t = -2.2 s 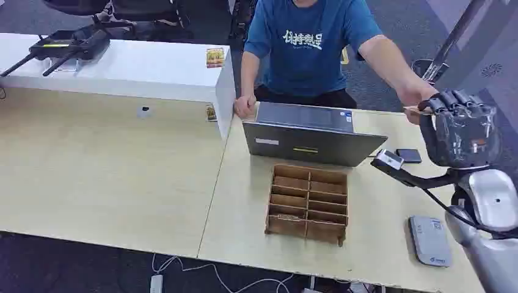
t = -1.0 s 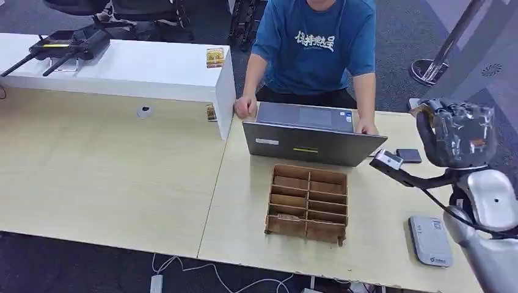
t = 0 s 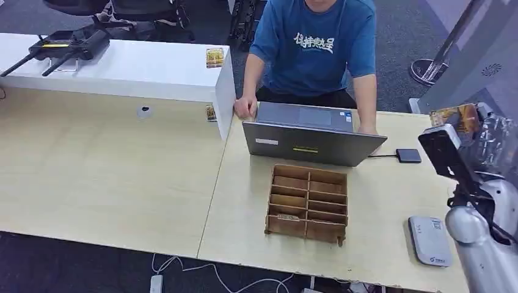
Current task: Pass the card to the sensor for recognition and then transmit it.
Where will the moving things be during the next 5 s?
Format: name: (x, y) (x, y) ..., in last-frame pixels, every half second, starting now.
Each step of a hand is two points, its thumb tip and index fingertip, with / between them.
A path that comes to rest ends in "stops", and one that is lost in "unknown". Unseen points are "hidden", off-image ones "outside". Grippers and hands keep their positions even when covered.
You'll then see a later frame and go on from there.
yellow printed card: (454, 120) (464, 145) (474, 171) (483, 197) (490, 223) (488, 236) (480, 240) (470, 242) (461, 245) (458, 245) (448, 243)
robot hand: (456, 117)/(470, 112) (468, 142)/(482, 139) (479, 168)/(493, 165) (491, 195)/(503, 193) (496, 221)/(509, 221) (495, 234)/(507, 234) (487, 237)/(498, 238) (476, 239)/(487, 241) (467, 241)/(478, 243) (465, 241)/(475, 244) (455, 239)/(465, 242)

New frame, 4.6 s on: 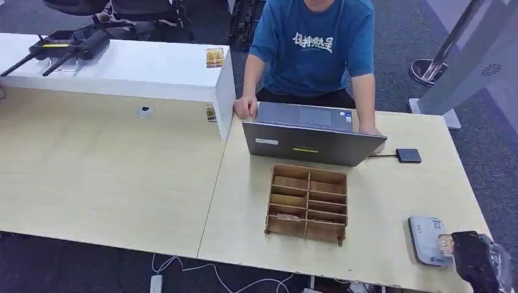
yellow printed card: (458, 245) (445, 243) (442, 241) (439, 238) (444, 231) (452, 221) (464, 214) (486, 214) (495, 216) (498, 211) (462, 164)
robot hand: (465, 241)/(475, 244) (452, 239)/(463, 241) (449, 237)/(460, 239) (446, 235)/(456, 237) (450, 227)/(461, 228) (456, 218)/(469, 218) (467, 210)/(479, 210) (487, 211)/(500, 211) (493, 214)/(505, 214) (496, 209)/(508, 208) (459, 160)/(471, 159)
human hand on the right: (360, 138)/(373, 154) (360, 138)/(373, 153) (360, 138)/(373, 153) (360, 138)/(373, 153) (360, 138)/(373, 153) (360, 138)/(373, 154) (364, 137)/(376, 151) (385, 129)/(392, 137) (402, 114)/(407, 120) (403, 112)/(404, 118) (402, 110)/(398, 118)

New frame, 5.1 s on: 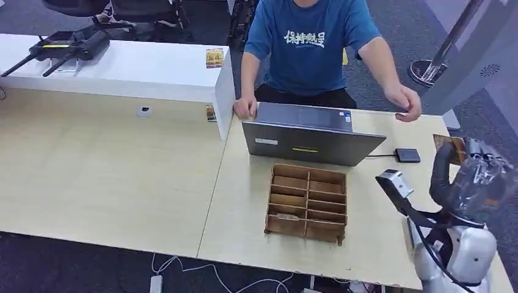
yellow printed card: (450, 150) (419, 117) (408, 94) (327, 71) (245, 48) (220, 55) stops
robot hand: (448, 145)/(460, 144) (417, 113)/(427, 109) (403, 94)/(410, 85) (395, 105)/(414, 77) (387, 116)/(418, 68) (390, 144)/(435, 99) (400, 183)/(455, 146) (400, 206)/(455, 172) (398, 226)/(449, 192) (391, 242)/(439, 209) (368, 246)/(408, 210)
human hand on the right: (402, 109)/(397, 117) (388, 107)/(407, 104) (393, 99)/(409, 89) (322, 77)/(329, 69) (251, 55)/(249, 49) (270, 61)/(267, 68) (303, 95)/(308, 105) (310, 103)/(315, 113) (309, 103)/(315, 113) (309, 97)/(314, 106) (308, 65)/(311, 68)

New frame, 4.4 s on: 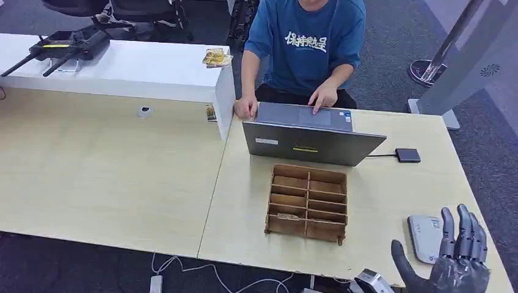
robot hand: (396, 241)/(445, 209) (372, 246)/(414, 210) (349, 250)/(384, 211) (325, 254)/(353, 212) (314, 252)/(338, 209) (308, 251)/(329, 207) (316, 248)/(332, 206) (319, 248)/(333, 207) (319, 244)/(332, 202) (319, 240)/(331, 196) (316, 234)/(328, 189)
human hand on the right: (309, 104)/(314, 113) (308, 72)/(312, 76) (308, 39)/(309, 38) (307, 7)/(307, 0) (307, 5)/(310, 0) (314, 10)/(320, 2) (309, 8)/(308, 0) (308, 10)/(311, 2) (336, 78)/(344, 79) (359, 134)/(370, 143) (359, 137)/(372, 152)

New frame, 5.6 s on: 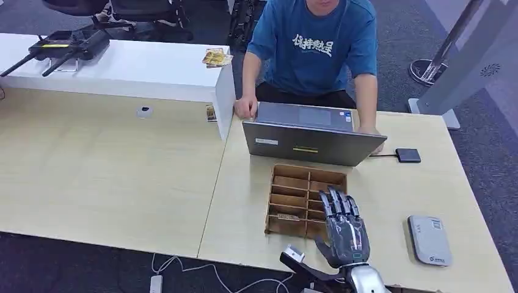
robot hand: (317, 238)/(321, 192) (318, 241)/(322, 197) (315, 241)/(319, 196) (315, 242)/(317, 197) (318, 239)/(318, 206) (320, 234)/(319, 213) (319, 241)/(318, 202) (317, 234)/(317, 201) (318, 226)/(318, 214) (314, 233)/(317, 198) (314, 240)/(316, 197)

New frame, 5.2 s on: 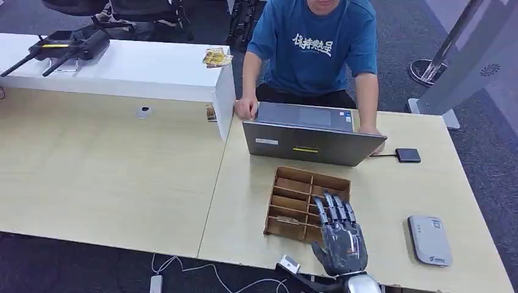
robot hand: (314, 242)/(316, 198) (319, 244)/(321, 201) (318, 246)/(322, 201) (321, 248)/(325, 202) (324, 251)/(328, 205) (324, 250)/(328, 205) (322, 250)/(327, 204) (321, 252)/(326, 205) (321, 251)/(325, 208) (323, 243)/(325, 217) (325, 236)/(324, 229)

